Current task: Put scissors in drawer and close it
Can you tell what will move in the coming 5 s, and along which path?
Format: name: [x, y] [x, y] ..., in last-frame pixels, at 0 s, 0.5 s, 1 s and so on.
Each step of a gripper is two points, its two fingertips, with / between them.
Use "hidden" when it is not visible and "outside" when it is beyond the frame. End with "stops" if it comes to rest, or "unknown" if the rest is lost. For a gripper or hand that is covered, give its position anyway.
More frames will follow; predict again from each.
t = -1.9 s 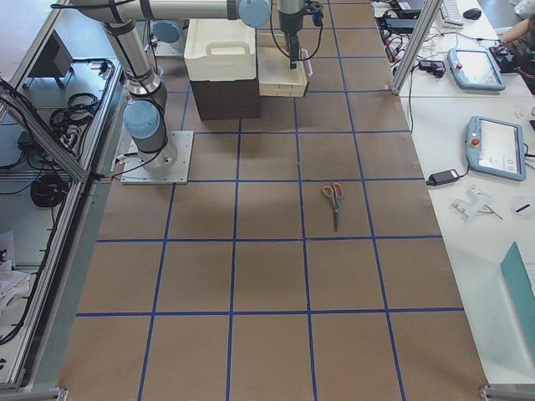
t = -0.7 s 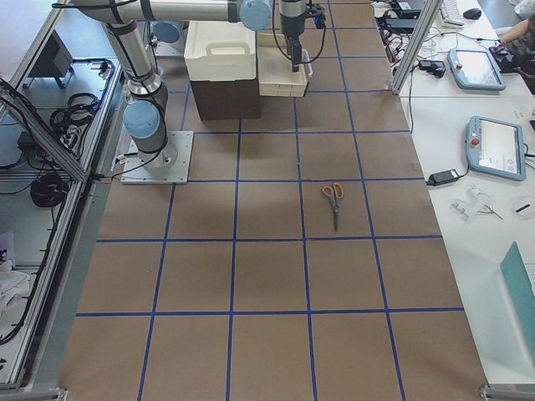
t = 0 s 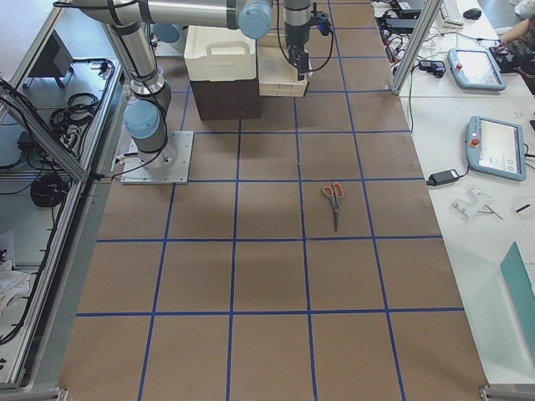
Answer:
left gripper: [301, 80]/[293, 63] [308, 97]/[294, 81] [316, 121]/[296, 105] [325, 142]/[302, 131] [333, 164]/[308, 157] [340, 181]/[313, 177] [344, 190]/[317, 188] [347, 199]/[322, 199] [349, 204]/[326, 205] [347, 204]/[331, 204] [345, 203]/[337, 203]

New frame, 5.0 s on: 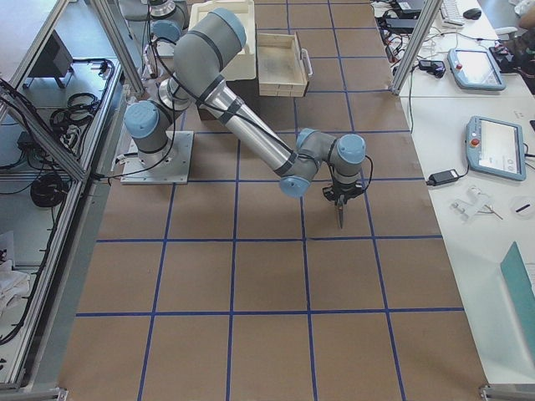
orange-handled scissors: [340, 200] [339, 170] [337, 139] [322, 93] [309, 72] [298, 60] [290, 53] [288, 58] [287, 63] stops
left gripper: [344, 203]/[337, 203] [344, 172]/[336, 172] [342, 140]/[334, 140] [327, 95]/[318, 95] [314, 74]/[306, 74] [303, 63]/[295, 63] [296, 53]/[286, 53] [300, 50]/[286, 50] [304, 47]/[285, 47] [307, 50]/[285, 49] [305, 65]/[286, 60]

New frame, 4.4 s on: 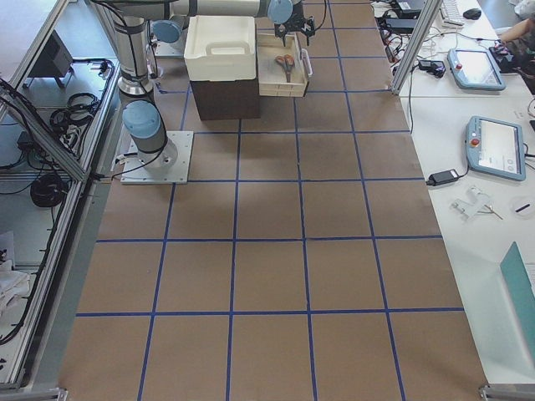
left gripper: [308, 45]/[284, 45] [306, 61]/[286, 57] [304, 76]/[288, 69] [303, 92]/[289, 80] [303, 101]/[294, 86] [304, 109]/[298, 93] [304, 115]/[301, 96] [303, 109]/[301, 91] [298, 93]/[296, 75] [294, 84]/[293, 67] [292, 81]/[291, 64]
right gripper: outside outside outside outside outside outside [322, 79]/[321, 65] [318, 85]/[317, 70] [313, 86]/[312, 72] [310, 85]/[309, 71] [309, 83]/[308, 69]

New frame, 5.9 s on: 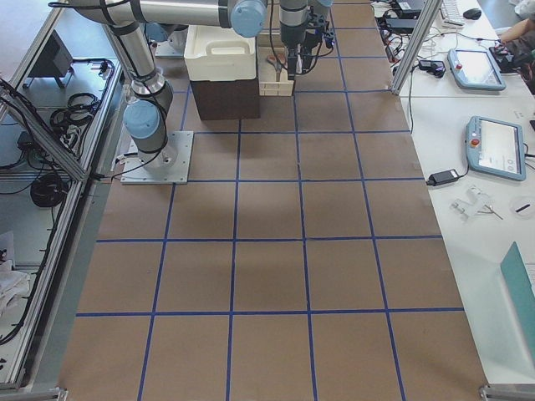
wooden drawer with white handle: [270, 64] [265, 64] [257, 64] [249, 64] [241, 64] stops
left gripper: [291, 80]/[290, 63] [290, 82]/[289, 65] [290, 83]/[289, 66] [289, 83]/[288, 67] [288, 84]/[288, 68] [288, 84]/[287, 67] [287, 81]/[286, 64] [285, 76]/[283, 59] [283, 71]/[281, 54] stops
right gripper: [304, 74]/[303, 60] [300, 70]/[299, 57] [292, 70]/[292, 57] [285, 70]/[284, 57] [277, 70]/[276, 57] [274, 66]/[274, 53] outside outside outside outside outside

